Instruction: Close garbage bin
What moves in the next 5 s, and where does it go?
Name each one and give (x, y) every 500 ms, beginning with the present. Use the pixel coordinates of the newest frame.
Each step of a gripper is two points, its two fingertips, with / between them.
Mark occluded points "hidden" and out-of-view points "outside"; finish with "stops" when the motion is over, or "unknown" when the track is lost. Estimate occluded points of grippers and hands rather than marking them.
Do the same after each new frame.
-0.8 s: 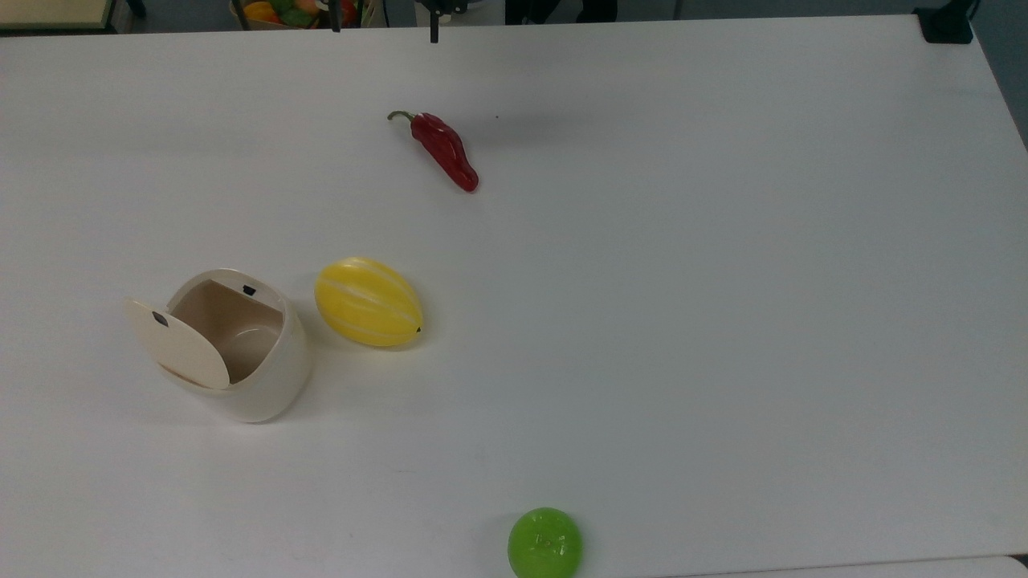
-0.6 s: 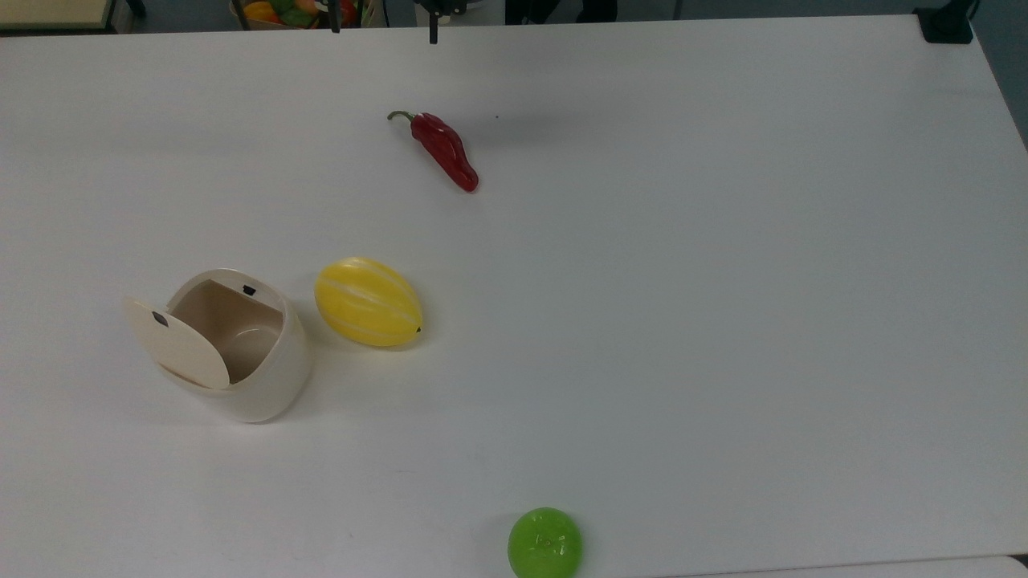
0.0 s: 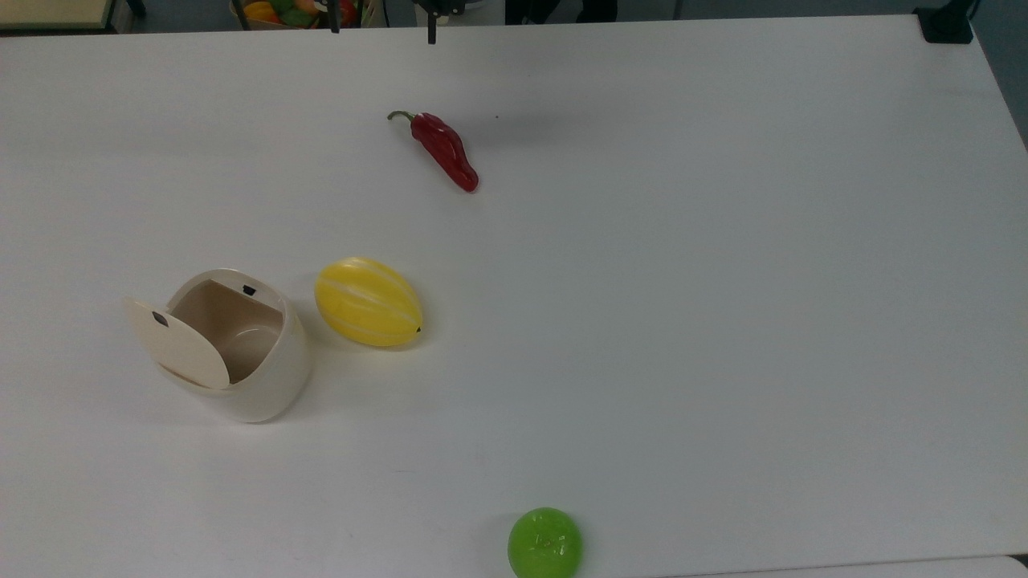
gripper: (341, 31)/(427, 40) (359, 43)/(392, 45) (374, 54)/(374, 54) (324, 123)/(325, 124) (218, 205)/(218, 206) (111, 274)/(112, 274) (82, 304)/(83, 304) (105, 314)/(105, 314) (149, 321)/(149, 321) (206, 310)/(207, 310) (236, 304)/(237, 305)

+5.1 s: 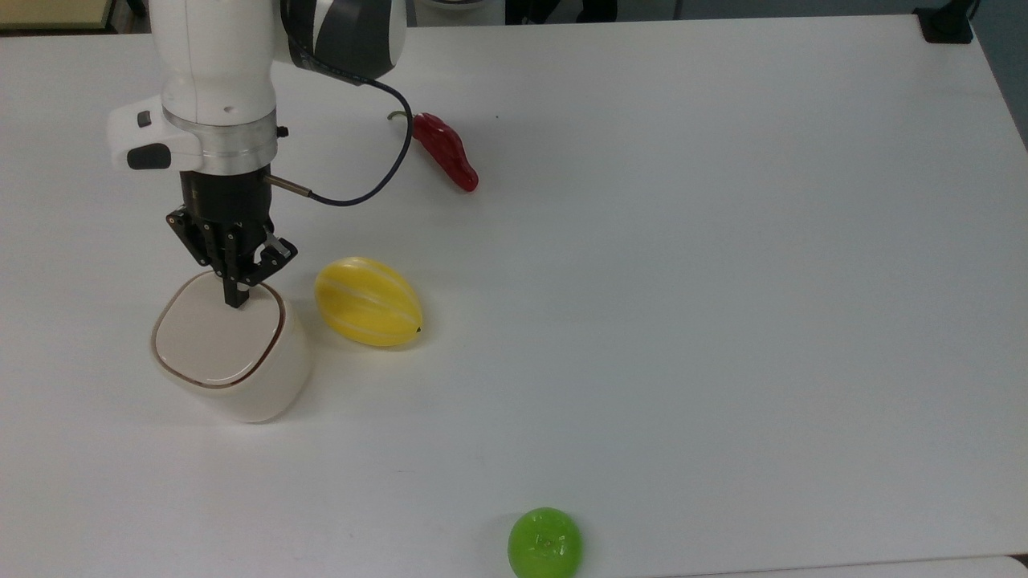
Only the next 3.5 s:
gripper: (237, 304)/(237, 305) (242, 305)/(242, 305) (242, 305)/(243, 305) (239, 300)/(239, 300) (279, 232)/(279, 232) (406, 119)/(408, 120) (412, 17)/(428, 17) (364, 7)/(439, 9)

